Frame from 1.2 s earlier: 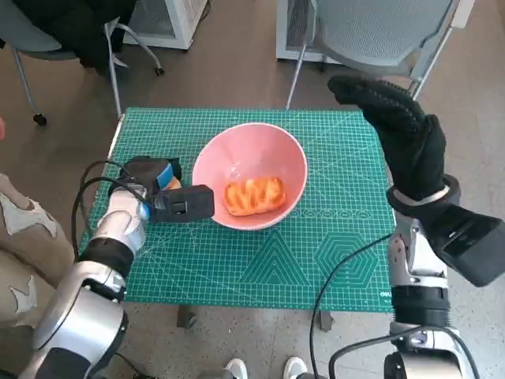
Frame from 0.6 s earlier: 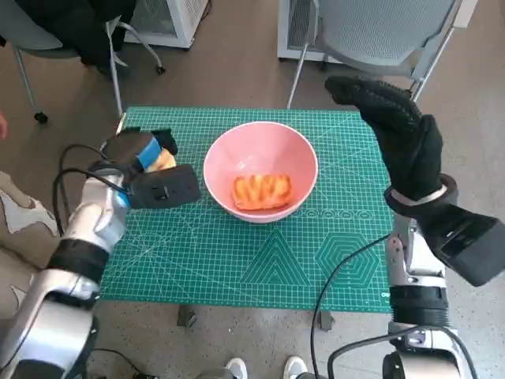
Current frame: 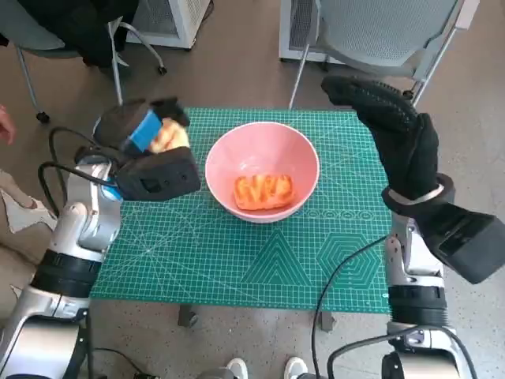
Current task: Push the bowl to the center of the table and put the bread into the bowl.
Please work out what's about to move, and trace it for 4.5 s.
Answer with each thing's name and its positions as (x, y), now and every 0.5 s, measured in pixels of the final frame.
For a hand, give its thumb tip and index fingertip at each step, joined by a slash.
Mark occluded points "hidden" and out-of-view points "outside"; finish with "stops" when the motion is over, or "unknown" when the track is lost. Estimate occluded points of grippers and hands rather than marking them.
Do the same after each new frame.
pale round bread bun: (167, 140) (214, 142) (247, 146) (259, 157) (262, 162) stops
left robot hand: (180, 157)/(186, 120) (224, 164)/(235, 120) (251, 170)/(270, 126) (255, 174)/(280, 119) (239, 165)/(260, 89) (214, 147)/(225, 53) (189, 129)/(189, 16) (180, 131)/(174, 7) (186, 143)/(180, 15) (193, 149)/(188, 22)
right robot hand: (359, 114)/(323, 83) (357, 114)/(320, 83) (359, 114)/(322, 83) (362, 113)/(326, 83) (358, 108)/(320, 77) (350, 100)/(309, 67) (341, 92)/(298, 58) (335, 86)/(290, 51) (332, 83)/(284, 47) (331, 84)/(282, 47)

